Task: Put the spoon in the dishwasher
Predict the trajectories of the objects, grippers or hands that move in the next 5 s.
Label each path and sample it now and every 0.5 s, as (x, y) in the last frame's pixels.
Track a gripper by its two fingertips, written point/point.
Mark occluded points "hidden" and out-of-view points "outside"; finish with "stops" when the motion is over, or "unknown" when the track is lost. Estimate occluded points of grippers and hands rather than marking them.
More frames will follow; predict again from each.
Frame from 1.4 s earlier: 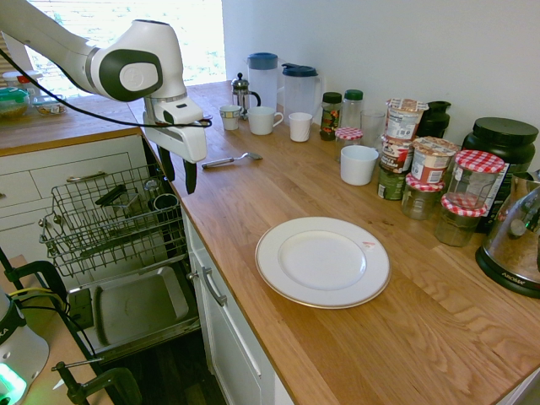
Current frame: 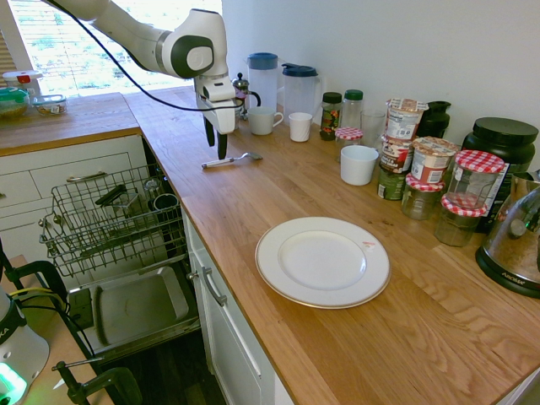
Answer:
metal spoon: (233, 159) (233, 159) (233, 159) (233, 159) (233, 159) (234, 160) (230, 148) (192, 136) (158, 145) (135, 156) (120, 180)
gripper: (224, 158)/(215, 146) (241, 159)/(233, 149) (243, 163)/(236, 153) (243, 167)/(236, 157) (242, 165)/(238, 159) (240, 162)/(239, 161) (243, 153)/(243, 153) (206, 136)/(206, 136) (163, 147)/(163, 147) (149, 151)/(149, 151) (119, 177)/(119, 177)

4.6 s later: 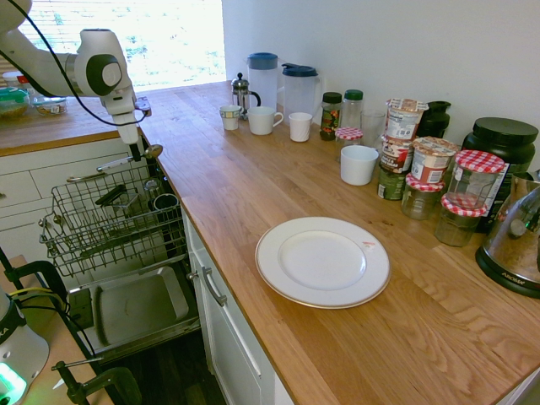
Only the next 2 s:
metal spoon: (131, 159) (117, 186) (105, 211) (105, 226) (106, 231)
gripper: (142, 157)/(142, 157) (117, 183)/(117, 183) (111, 212)/(111, 212) (110, 228)/(110, 228) (112, 229)/(112, 229)

